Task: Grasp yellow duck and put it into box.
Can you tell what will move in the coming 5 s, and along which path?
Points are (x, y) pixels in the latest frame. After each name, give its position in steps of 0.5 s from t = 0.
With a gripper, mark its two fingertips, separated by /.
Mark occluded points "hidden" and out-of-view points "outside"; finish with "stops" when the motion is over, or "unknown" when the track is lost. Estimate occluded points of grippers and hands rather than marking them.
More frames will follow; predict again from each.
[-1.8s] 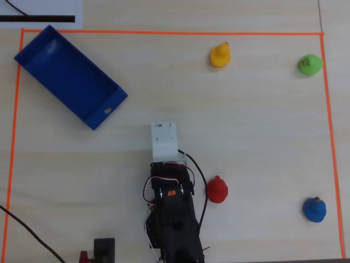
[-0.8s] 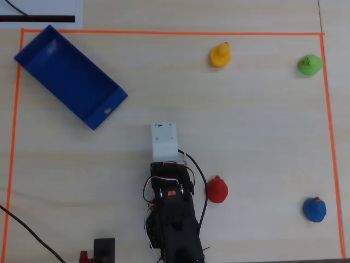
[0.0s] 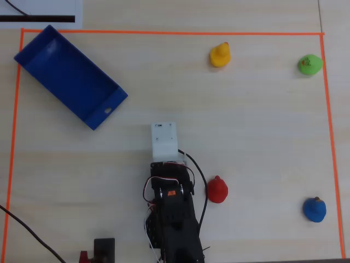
yellow rubber duck: (220, 55) (220, 55) (220, 55) (220, 55) (220, 55) (220, 55) (220, 55) (220, 55) (223, 55) (218, 59) (181, 84)
gripper: (166, 163)/(165, 163) (166, 163)/(165, 163) (167, 163)/(167, 163) (174, 123)/(173, 123) (190, 72)/(190, 72) (212, 54)/(209, 52) (226, 49)/(215, 41) (234, 50)/(221, 39) (232, 56)/(218, 46) (233, 56)/(228, 53) (202, 48)/(197, 45)

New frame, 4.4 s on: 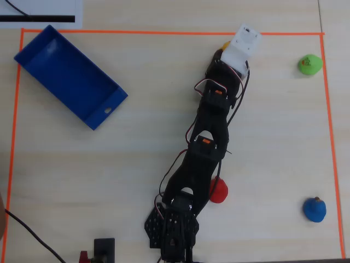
yellow rubber duck: (225, 54) (189, 79) (152, 104) (78, 99) (79, 64) (88, 69) (95, 81) stops
gripper: (232, 56)/(227, 52) (218, 46)/(213, 42) (154, 106)/(148, 104) (74, 109)/(67, 110) (87, 69)/(82, 70) (93, 68)/(83, 68) (101, 69)/(84, 69) (111, 59)/(106, 59) (157, 122)/(157, 122) (166, 151)/(166, 151) (167, 160)/(167, 160)

